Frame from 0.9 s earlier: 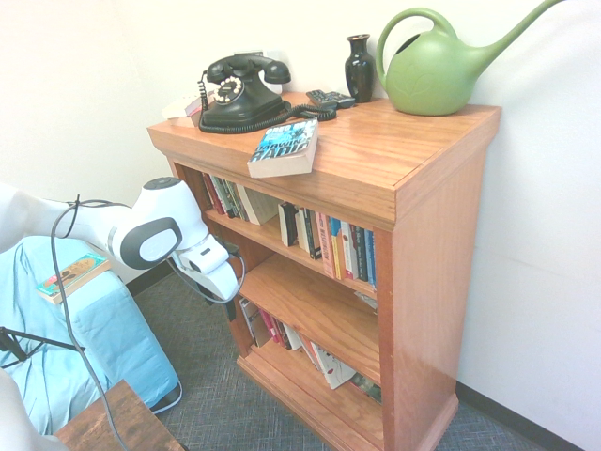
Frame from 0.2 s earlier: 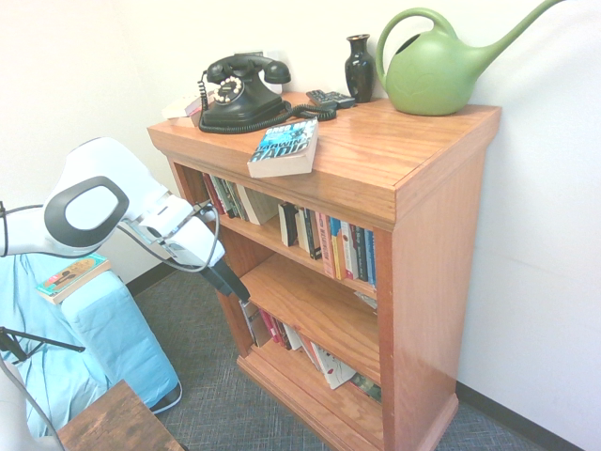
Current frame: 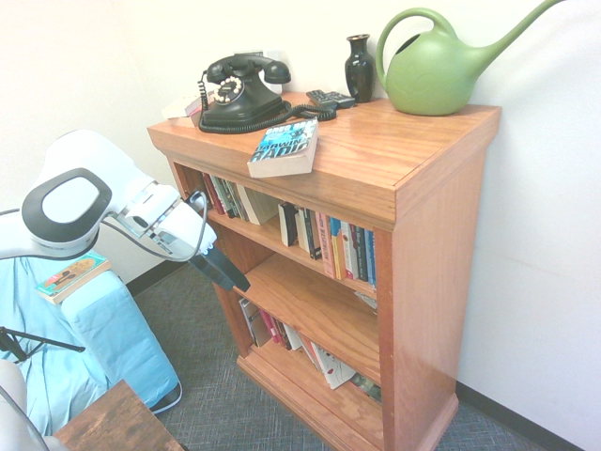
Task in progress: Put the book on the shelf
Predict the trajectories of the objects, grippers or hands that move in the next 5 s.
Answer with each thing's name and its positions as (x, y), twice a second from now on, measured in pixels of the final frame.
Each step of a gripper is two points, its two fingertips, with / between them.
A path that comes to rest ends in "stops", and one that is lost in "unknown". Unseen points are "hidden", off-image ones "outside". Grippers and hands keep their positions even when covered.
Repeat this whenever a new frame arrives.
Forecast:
blue paperback book: (285, 148) (285, 148) (285, 148) (285, 148) (285, 148) (285, 149) (285, 149) (250, 162) (204, 177) (163, 207) (189, 227)
gripper: (247, 283)/(232, 284) (270, 194)/(262, 227) (272, 151)/(270, 193) (286, 140)/(284, 183) (301, 136)/(298, 179) (303, 139)/(300, 181) (301, 148)/(299, 175) (302, 157)/(301, 166) (244, 150)/(244, 158) (160, 247)/(158, 247) (187, 267)/(184, 266)

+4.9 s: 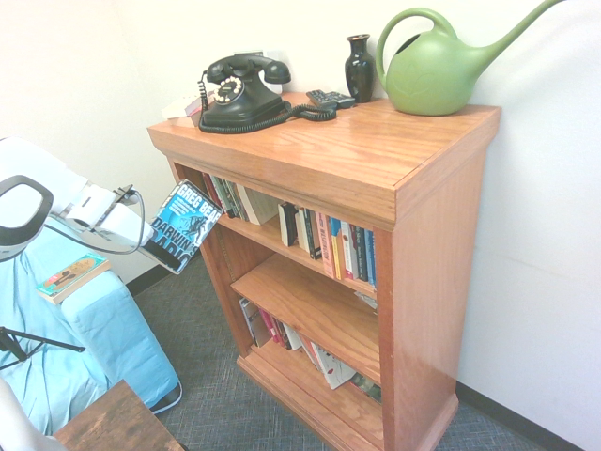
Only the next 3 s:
blue paperback book: (182, 226) (216, 229) (232, 218) (239, 213) (243, 211) (247, 208) (250, 207)
gripper: (178, 264)/(174, 264) (216, 270)/(212, 269) (232, 248)/(228, 247) (241, 240)/(237, 240) (251, 234)/(247, 233) stops

